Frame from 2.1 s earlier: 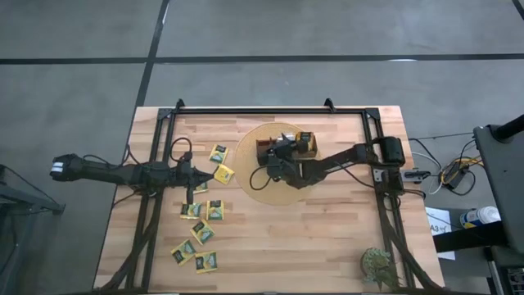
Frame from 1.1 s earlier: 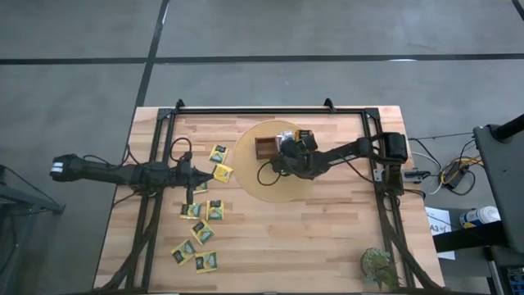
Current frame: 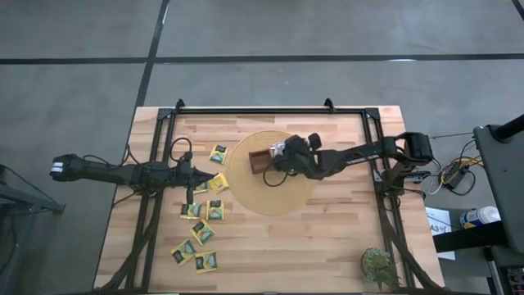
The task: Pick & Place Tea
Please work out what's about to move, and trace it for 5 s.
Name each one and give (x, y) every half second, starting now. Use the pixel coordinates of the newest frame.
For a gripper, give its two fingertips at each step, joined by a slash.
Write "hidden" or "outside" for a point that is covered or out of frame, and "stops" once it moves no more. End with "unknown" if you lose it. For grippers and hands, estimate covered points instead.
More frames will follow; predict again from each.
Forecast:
robot's right gripper: (285, 142)/(289, 140) (283, 152)/(286, 150) (279, 158)/(281, 156) (278, 154)/(278, 154) (277, 158)/(277, 158) (276, 160)/(276, 160) (282, 158)/(282, 158) stops

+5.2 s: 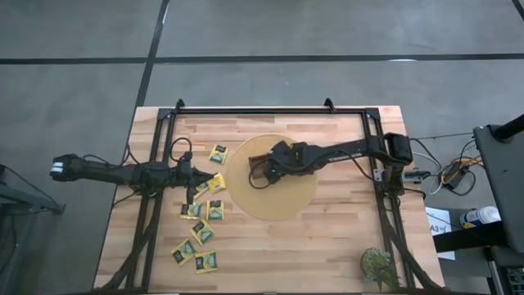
wooden tea organizer box: (279, 161) (279, 161) (279, 161) (279, 161) (280, 162) (280, 164) (279, 168) (278, 173) stops
white tea packets: hidden (278, 156) (278, 156) (278, 156) hidden hidden hidden hidden hidden (275, 170) (275, 170)
orange and black tea packets: (298, 152) (298, 152) (298, 152) hidden hidden hidden hidden (296, 167) stops
robot's right gripper: (281, 160)/(281, 160) (274, 169)/(274, 169) (261, 176)/(261, 171) (263, 174)/(263, 166) (265, 175)/(265, 169) (267, 174)/(267, 169) (265, 171)/(266, 171) (261, 180)/(261, 179) (260, 181)/(260, 180) (260, 181)/(260, 176) (253, 181)/(254, 175)

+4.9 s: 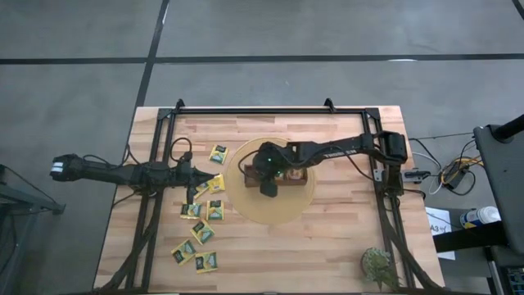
robot's right gripper: (255, 180)/(255, 174) (255, 202)/(254, 199) (258, 207)/(258, 207) (261, 203)/(261, 203) (266, 200)/(266, 200) (253, 204)/(253, 204) (255, 202)/(255, 202) (274, 209)/(274, 209) (310, 196)/(310, 196) (336, 191)/(336, 191) (342, 193)/(342, 193)

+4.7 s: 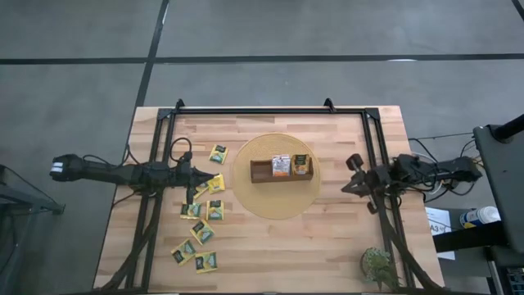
robot's left gripper: (214, 177)/(214, 177) (214, 177)/(214, 177) (214, 176)/(214, 176) (214, 175)/(214, 175) (212, 166)/(212, 166) (206, 171)/(206, 171) (194, 204)/(194, 204) (223, 238)/(223, 238) (225, 249)/(225, 249) (215, 262)/(214, 265) (217, 256)/(214, 270)
robot's right gripper: (342, 190)/(342, 190) (340, 195)/(340, 195) (339, 196)/(339, 196) (338, 197)/(338, 197) (337, 195)/(337, 195) (329, 191)/(329, 191) stops

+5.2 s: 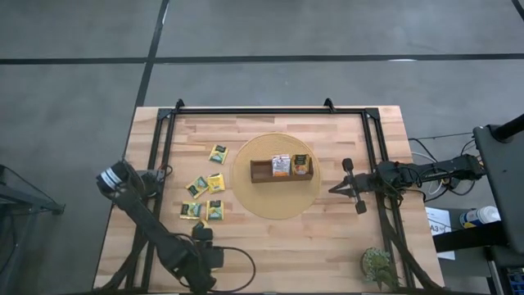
robot's left gripper: (213, 257)/(212, 271) (204, 256)/(204, 269) (204, 257)/(204, 266) (203, 258)/(203, 258) (212, 229)/(212, 229) (225, 200)/(225, 200) (238, 176)/(238, 176) (255, 168)/(255, 168) (257, 157)/(257, 157) stops

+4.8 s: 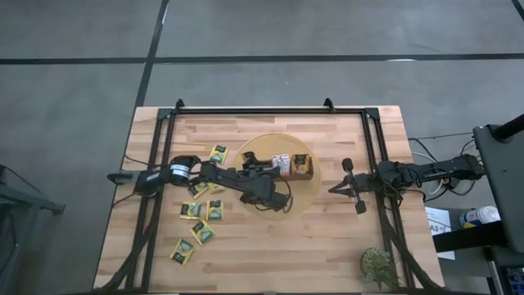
robot's left gripper: (253, 155)/(253, 155) (257, 154)/(257, 154) (263, 152)/(263, 152) (263, 154)/(263, 154) (261, 157)/(261, 157) (259, 157)/(259, 157) (260, 162)/(258, 162) (266, 155)/(258, 157) (262, 157)/(258, 164) (253, 155)/(254, 165) (220, 175)/(223, 184)

